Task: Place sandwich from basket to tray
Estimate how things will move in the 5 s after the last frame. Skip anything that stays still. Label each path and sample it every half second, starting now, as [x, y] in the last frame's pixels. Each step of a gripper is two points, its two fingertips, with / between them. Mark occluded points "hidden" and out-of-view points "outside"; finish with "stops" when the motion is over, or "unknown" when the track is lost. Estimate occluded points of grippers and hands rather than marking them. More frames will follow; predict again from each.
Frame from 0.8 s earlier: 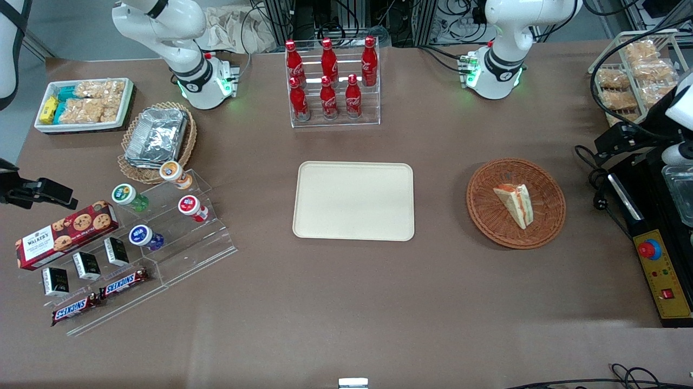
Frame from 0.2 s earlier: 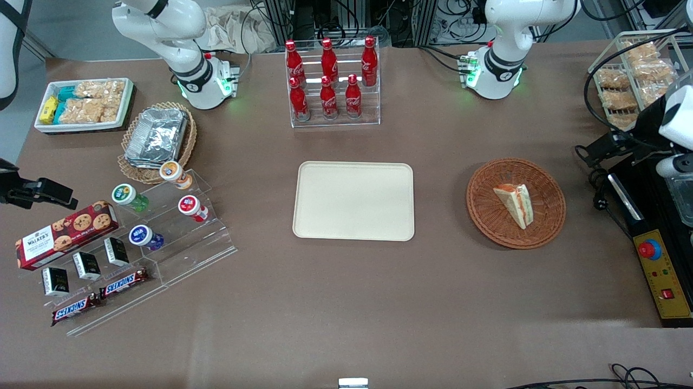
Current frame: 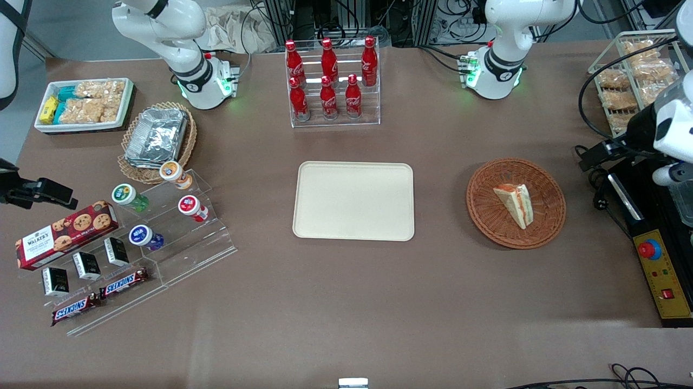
wrapped triangular sandwich: [516, 203] [516, 203] [516, 203] [516, 203] [516, 204] [519, 206] [509, 206] [468, 205] [424, 206] [401, 205] [397, 205]
gripper: [582, 168]/[622, 156] [560, 184]/[589, 166] [542, 190]/[565, 171] [516, 204]/[535, 186] [506, 208]/[523, 192] [512, 204]/[521, 198] [519, 198]/[525, 194] [463, 195]/[470, 192] [416, 195]/[422, 193] [394, 196]/[400, 195] [392, 198]/[400, 196]

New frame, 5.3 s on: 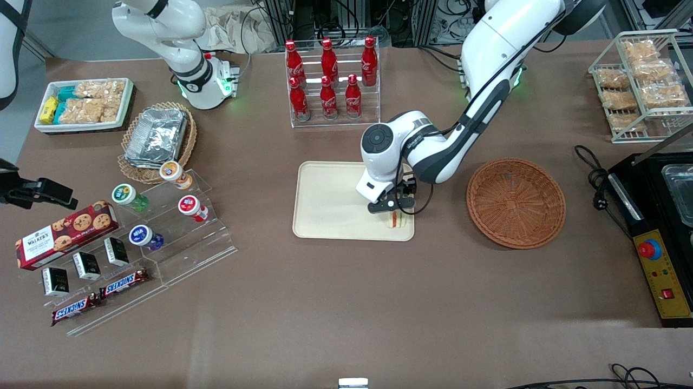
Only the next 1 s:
gripper: [385, 200]/[405, 197] [381, 201]/[412, 192] [435, 193]/[471, 176]

